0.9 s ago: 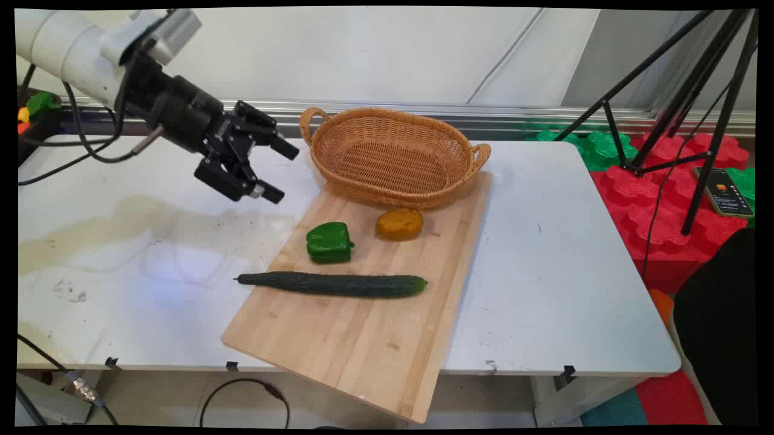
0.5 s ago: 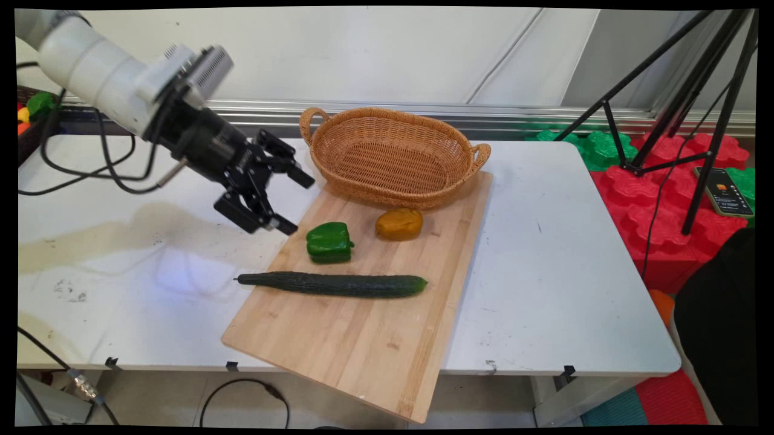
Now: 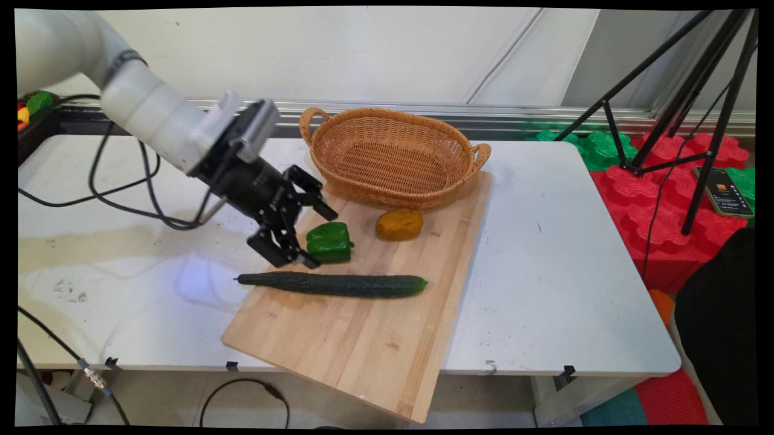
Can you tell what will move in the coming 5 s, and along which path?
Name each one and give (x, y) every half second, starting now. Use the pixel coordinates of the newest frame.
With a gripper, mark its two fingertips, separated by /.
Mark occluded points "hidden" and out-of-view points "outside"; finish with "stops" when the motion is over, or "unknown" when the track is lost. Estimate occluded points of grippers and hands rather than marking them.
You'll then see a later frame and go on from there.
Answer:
long green cucumber: (333, 284) (333, 284) (334, 283) (335, 282) (336, 280) (335, 265) (335, 250) (334, 226) (338, 171) (355, 127) (381, 107)
black two-finger gripper: (316, 265)/(335, 217) (338, 290)/(355, 242) (348, 292)/(363, 254) (357, 294)/(369, 264) (366, 295)/(376, 274) (366, 277)/(374, 256) (365, 259)/(373, 237) (363, 233)/(370, 210) (363, 177)/(370, 153) (377, 132)/(383, 108) (403, 111)/(409, 87)

